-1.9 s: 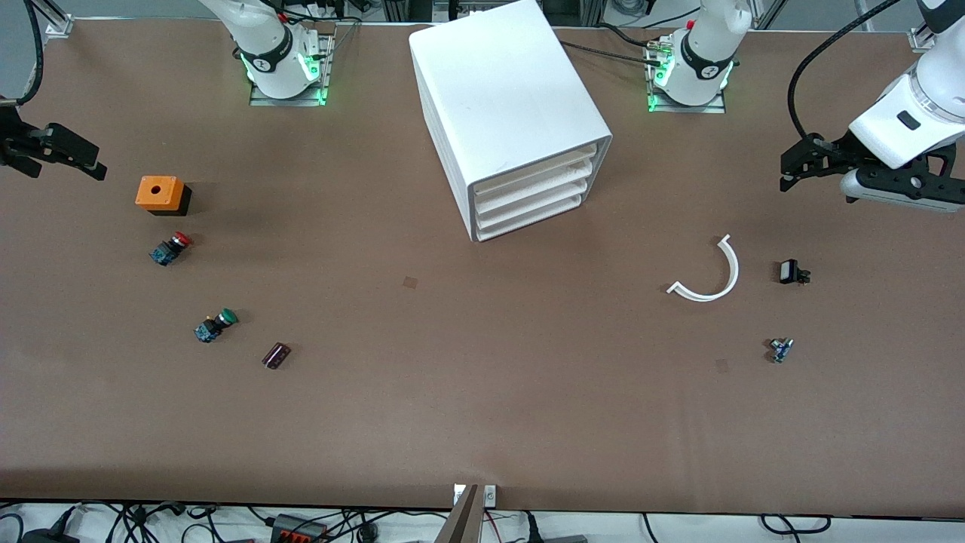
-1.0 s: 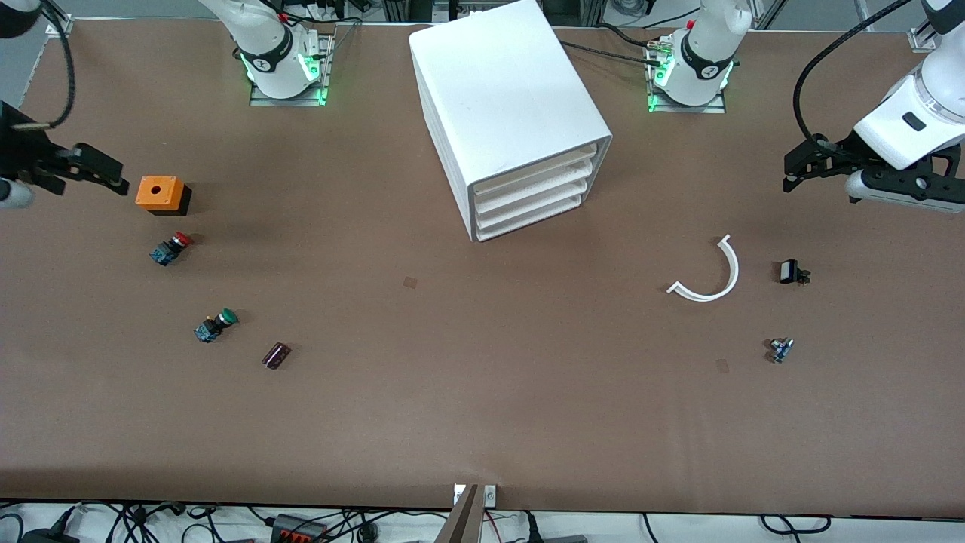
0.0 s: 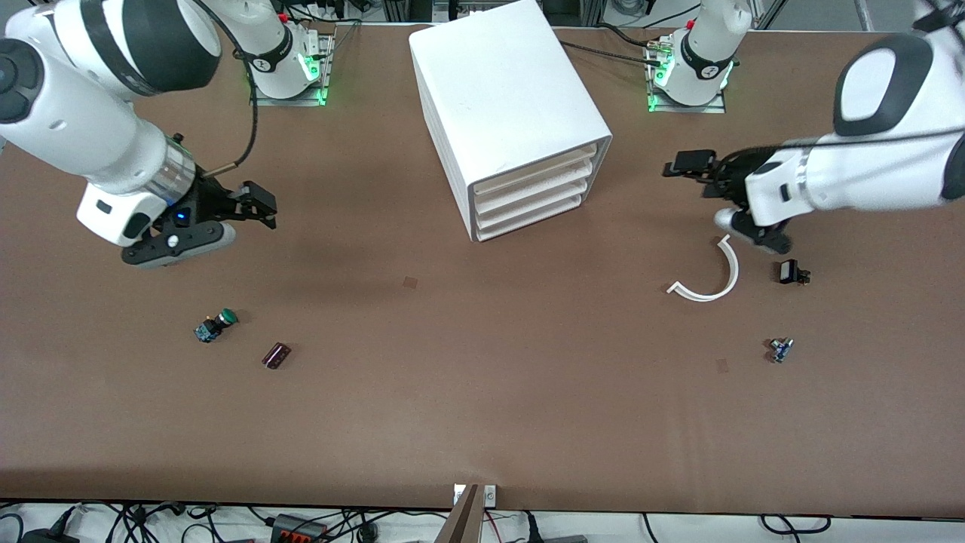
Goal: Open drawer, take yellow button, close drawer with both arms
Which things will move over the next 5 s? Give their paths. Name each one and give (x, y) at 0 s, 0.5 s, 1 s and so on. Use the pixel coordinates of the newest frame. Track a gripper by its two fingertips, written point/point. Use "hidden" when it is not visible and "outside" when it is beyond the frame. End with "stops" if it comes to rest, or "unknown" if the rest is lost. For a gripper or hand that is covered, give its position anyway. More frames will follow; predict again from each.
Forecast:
white top drawer: (514, 110) (514, 110) (514, 110) (514, 110) (514, 110) (514, 110) (525, 135) (539, 163) stops
yellow push button: hidden hidden hidden hidden hidden hidden (528, 164) (539, 184) (540, 189) (540, 189) hidden
robot's left gripper: (665, 171)/(701, 191) (607, 186)/(617, 210) (598, 184)/(599, 204) (578, 177)/(578, 195) (555, 163)/(553, 180) (548, 164)/(548, 169) (561, 181)/(561, 185) (579, 214)/(579, 218) (590, 222)/(590, 236) (618, 221)/(634, 234) (656, 230)/(692, 236)
robot's right gripper: (216, 240)/(270, 225) (259, 256)/(311, 238) (271, 258)/(322, 241) (282, 260)/(333, 242) (283, 260)/(334, 242) (287, 260)/(337, 242) (303, 260)/(354, 239) (336, 265)/(387, 242) (399, 251)/(448, 229) (466, 233)/(516, 218) (515, 219)/(563, 211)

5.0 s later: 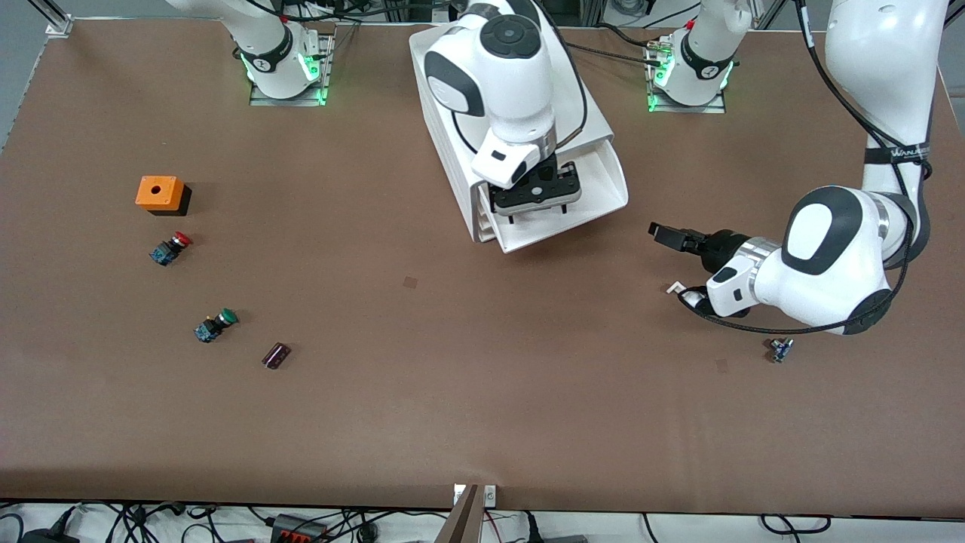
white top drawer: (541, 169) (541, 169) (541, 169) (541, 169) (541, 169) (541, 169) (541, 169) (541, 169) (526, 136) (514, 112) (514, 112)
yellow push button: hidden hidden hidden hidden hidden hidden hidden (305, 276) (311, 279) (321, 287) (327, 295)
robot's left gripper: (652, 228)/(686, 234) (678, 246)/(717, 251) (674, 250)/(714, 245) (676, 250)/(718, 245) (676, 250)/(718, 245) (669, 269)/(712, 265) (605, 289)/(649, 277) (559, 254)/(599, 238) (516, 213)/(554, 195) (512, 196)/(551, 179) (542, 218)/(584, 201)
robot's right gripper: (512, 221)/(561, 211) (514, 217)/(562, 209) (520, 209)/(566, 202) (534, 206)/(563, 201) (545, 209)/(566, 205) (462, 262)/(485, 262) (381, 278)/(403, 274) (306, 294)/(326, 289) (300, 295)/(318, 291) (316, 304)/(333, 300) (313, 315)/(341, 310)

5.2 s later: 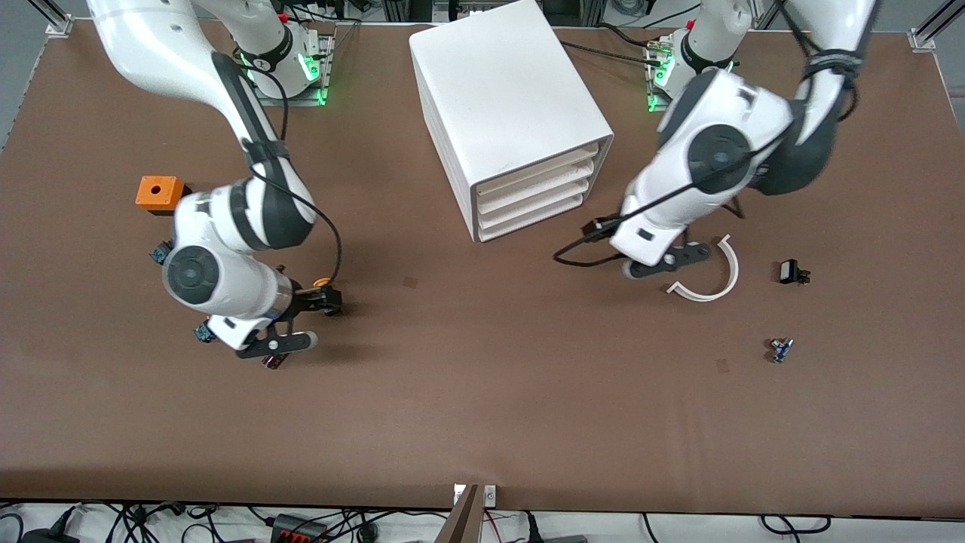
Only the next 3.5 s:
robot's left gripper: (596, 236)/(643, 224) (724, 229)/(778, 232) (782, 211)/(841, 222) (789, 184)/(850, 194) (785, 193)/(846, 204) stops
robot's right gripper: (287, 312)/(330, 305) (223, 298)/(273, 295) (120, 267)/(177, 272) (41, 231)/(102, 239) (9, 211)/(74, 217) (30, 186)/(93, 192) (29, 182)/(92, 187) (23, 169)/(88, 174)

